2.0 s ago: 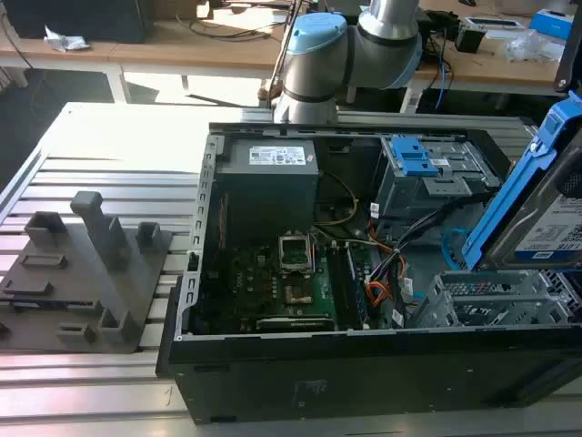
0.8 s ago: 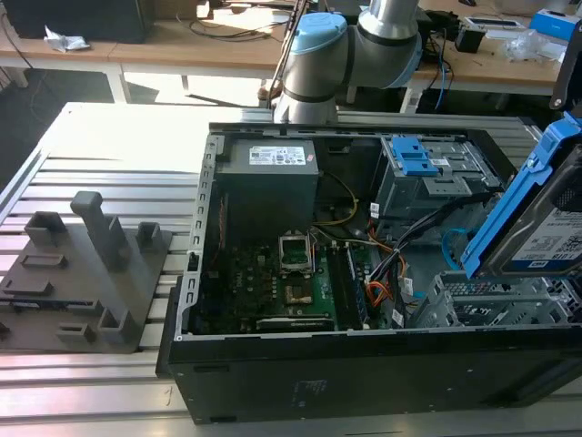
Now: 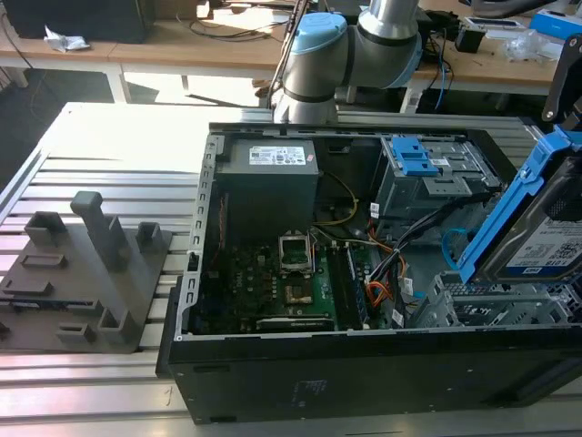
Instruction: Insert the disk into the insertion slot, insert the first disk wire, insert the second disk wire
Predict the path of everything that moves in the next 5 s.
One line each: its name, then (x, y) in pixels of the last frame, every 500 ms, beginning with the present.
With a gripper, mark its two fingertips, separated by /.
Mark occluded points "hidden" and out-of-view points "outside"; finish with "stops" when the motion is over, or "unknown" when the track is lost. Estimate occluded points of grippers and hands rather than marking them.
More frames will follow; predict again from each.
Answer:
hard disk in blue caddy: (561, 218) (558, 222) (555, 227) (550, 233) (545, 235) (541, 233) (537, 235) (533, 237) (528, 241) (522, 247) (517, 253)
gripper: (540, 187)/(559, 211) (537, 191)/(555, 215) (532, 197)/(550, 221) (527, 203)/(544, 227) (525, 207)/(542, 231) (520, 204)/(536, 227) (516, 205)/(531, 228) (513, 208)/(528, 231) (509, 215)/(522, 237) (504, 221)/(518, 243) (497, 231)/(509, 253)

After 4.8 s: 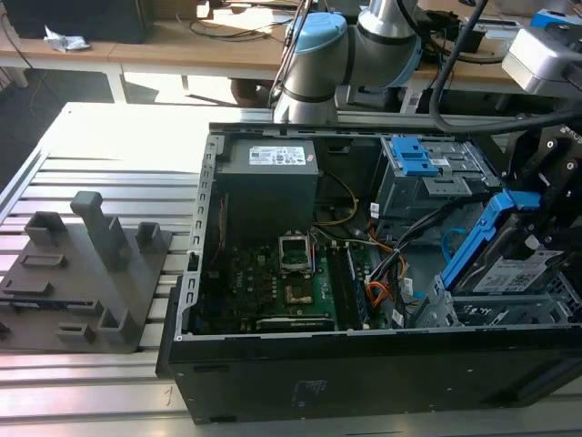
hard disk in blue caddy: (518, 251) (514, 255) (512, 258) (501, 273) (473, 311) stops
gripper: (500, 227)/(512, 249) (493, 235)/(506, 257) (492, 237)/(504, 259) (492, 237)/(504, 259) (491, 234)/(506, 262) (490, 231)/(508, 264) (494, 243)/(501, 254) (497, 248)/(498, 248) (497, 248)/(498, 249) (495, 251)/(495, 251) (494, 253)/(494, 253)

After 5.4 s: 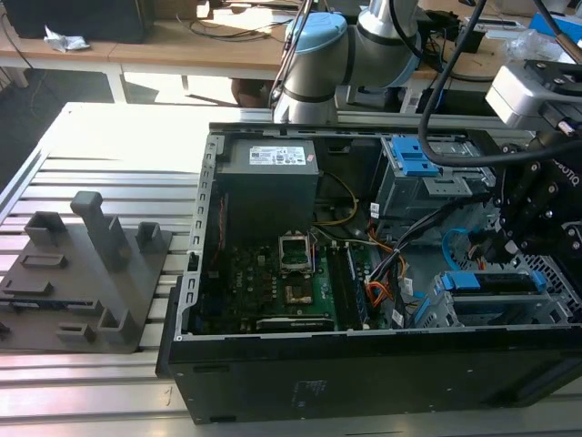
gripper: (492, 254)/(493, 255) (490, 258)/(490, 258) (488, 261)/(488, 261) (487, 261)/(488, 261) (487, 261)/(488, 262) (487, 261)/(488, 262) (489, 261)/(490, 262) (499, 260)/(499, 260) (502, 259)/(502, 260) (507, 252)/(507, 253) (504, 247)/(504, 248)

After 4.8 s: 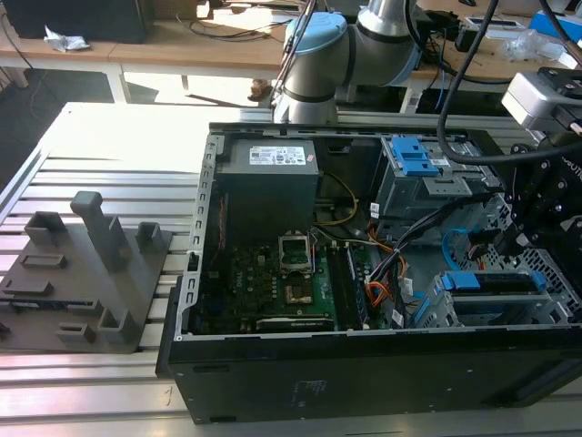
gripper: (504, 248)/(505, 248) (504, 247)/(504, 248) (501, 242)/(507, 253) (501, 238)/(509, 254) (504, 235)/(513, 251) (499, 228)/(508, 243) (492, 215)/(500, 229) (487, 214)/(495, 228) (480, 220)/(487, 234) (479, 225)/(486, 238) (480, 225)/(487, 239)

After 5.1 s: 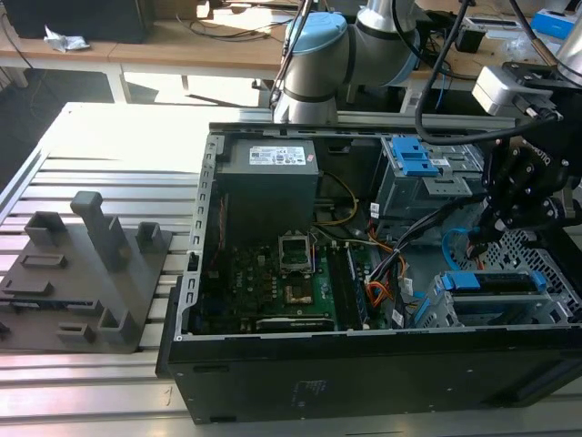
disk power cable with black connector: (477, 249) (480, 251) (483, 254) (486, 256) (489, 259) (490, 260) stops
gripper: (480, 225)/(487, 238) (482, 229)/(485, 234) (486, 237)/(489, 242) (498, 256)/(500, 261) (506, 260)/(508, 266) (506, 263)/(509, 268) (506, 264)/(509, 269) (507, 268)/(510, 273) (507, 271)/(510, 277) (506, 272)/(509, 277) (508, 265)/(514, 277)

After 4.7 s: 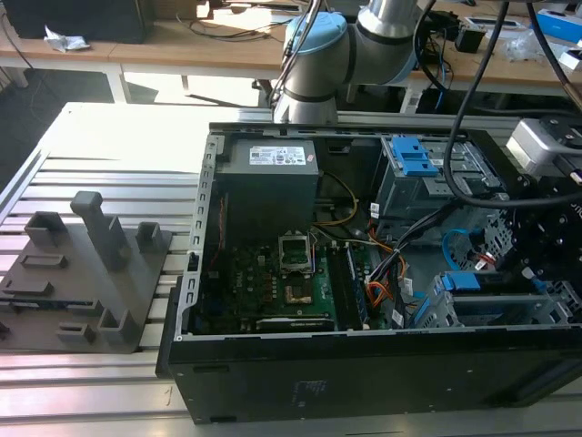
gripper: (506, 270)/(510, 279) (511, 262)/(518, 273) (518, 253)/(524, 264) (522, 248)/(526, 255) (534, 235)/(535, 236) (541, 228)/(541, 228) (547, 221)/(547, 221) (550, 217)/(550, 218) (550, 217)/(550, 217) (550, 217)/(550, 217) (542, 217)/(542, 217)

